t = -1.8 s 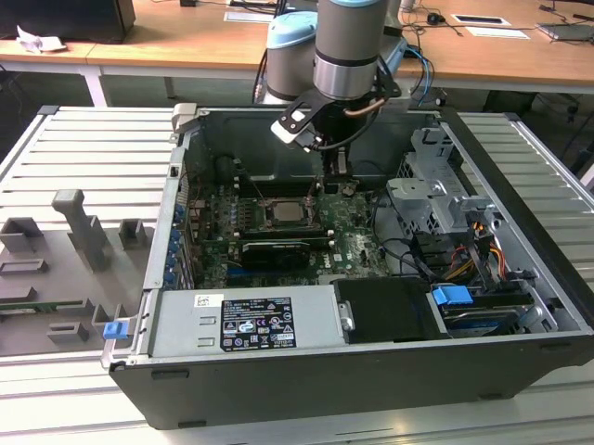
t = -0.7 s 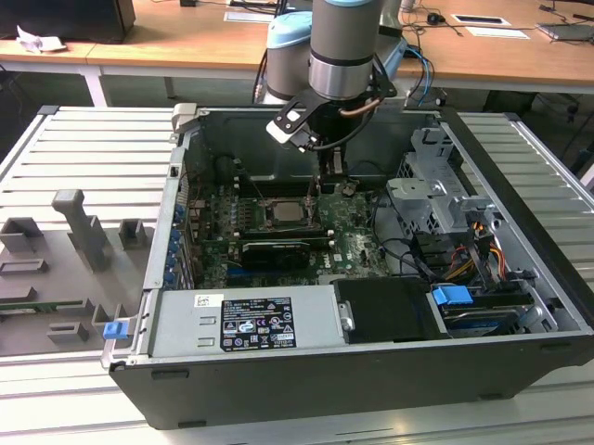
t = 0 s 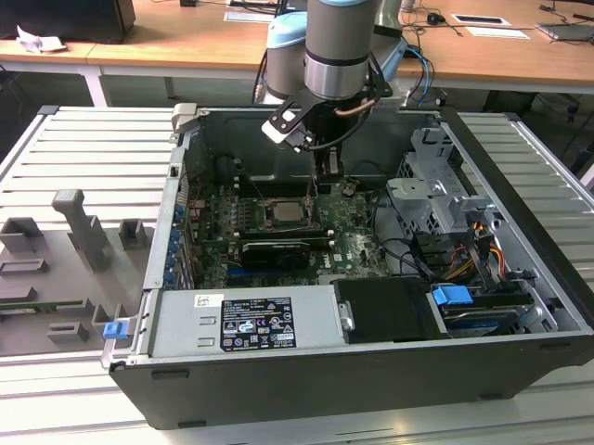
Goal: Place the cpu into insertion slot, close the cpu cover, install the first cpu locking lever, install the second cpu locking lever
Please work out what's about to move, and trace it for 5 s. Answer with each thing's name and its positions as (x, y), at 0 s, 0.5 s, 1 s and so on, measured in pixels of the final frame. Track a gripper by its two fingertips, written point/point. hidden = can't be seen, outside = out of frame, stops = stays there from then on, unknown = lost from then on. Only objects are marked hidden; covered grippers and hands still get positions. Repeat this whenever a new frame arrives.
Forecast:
metal CPU socket cover: (307, 201) (296, 207) (290, 211) stops
gripper: (323, 195)/(323, 195) (321, 196)/(321, 195) (317, 196)/(317, 195) (313, 198)/(313, 198) (307, 202)/(307, 202) (300, 207)/(300, 207) (292, 208)/(292, 208) (284, 210)/(284, 210) (278, 213)/(278, 213) stops

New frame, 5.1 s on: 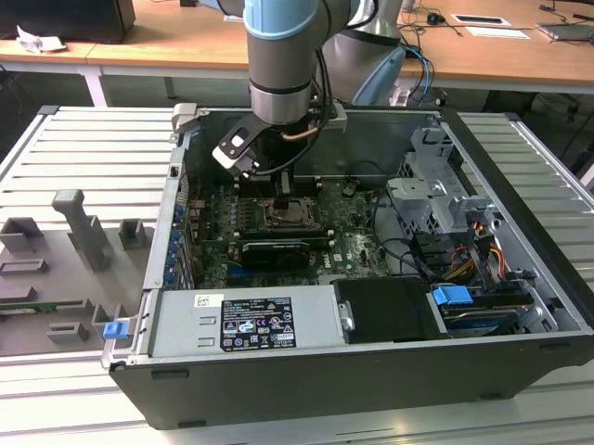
gripper: (280, 211)/(280, 211) (288, 211)/(288, 211) (289, 211)/(289, 211) (290, 211)/(290, 211) (290, 209)/(290, 209) (290, 205)/(290, 205) (291, 198)/(291, 197) (291, 189)/(291, 189) stops

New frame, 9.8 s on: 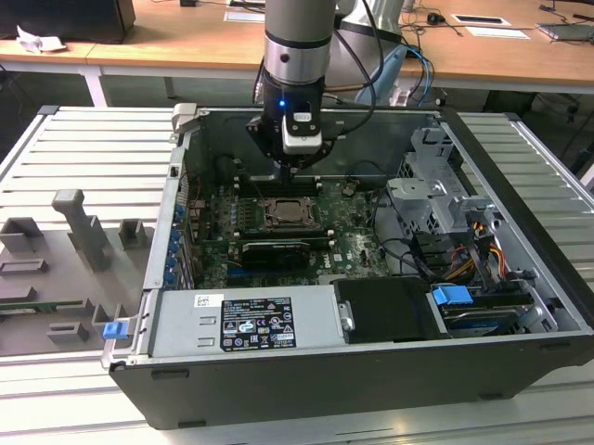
gripper: (286, 185)/(286, 185) (286, 185)/(285, 185) (285, 185)/(285, 185) (285, 185)/(285, 185) (284, 185)/(284, 185) (284, 186)/(284, 186) (286, 186)/(286, 186) (274, 187)/(274, 187) (261, 187)/(261, 187) (248, 188)/(247, 188) (239, 189)/(239, 189)

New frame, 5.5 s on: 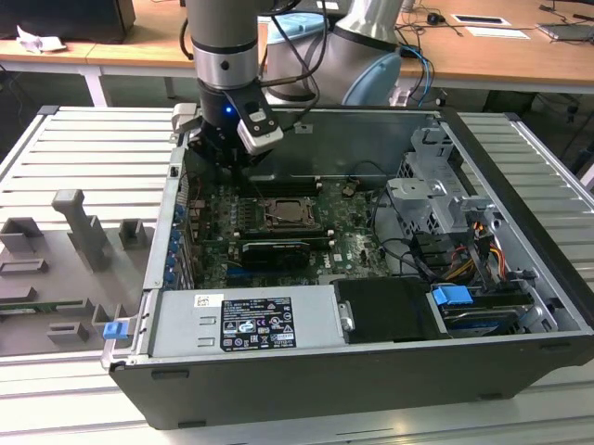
metal CPU locking lever: (255, 186) (255, 186) (256, 186) (258, 185) (261, 184) (266, 185) (274, 187) (282, 190) stops
gripper: (237, 188)/(236, 188) (237, 184)/(236, 184) (238, 182)/(238, 182) (244, 181)/(243, 181) (250, 182)/(250, 182) (257, 182)/(256, 182) (267, 183)/(267, 183) (276, 183)/(275, 183) (278, 182)/(278, 182) (280, 182)/(280, 182) (282, 187)/(281, 187)

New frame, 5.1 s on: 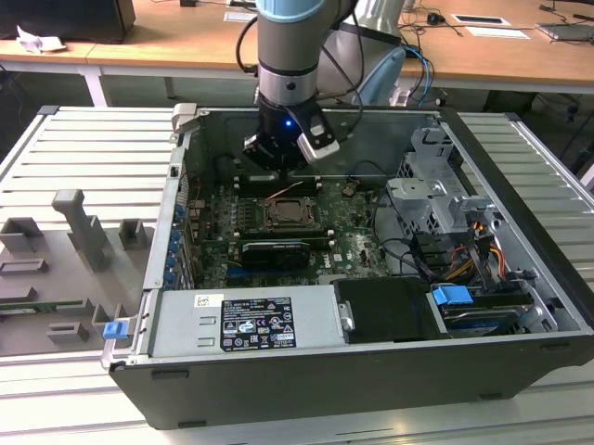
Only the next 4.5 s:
gripper: (282, 188)/(281, 188) (284, 189)/(284, 189) (288, 191)/(287, 191) (290, 192)/(290, 192) (294, 196)/(294, 196) stops

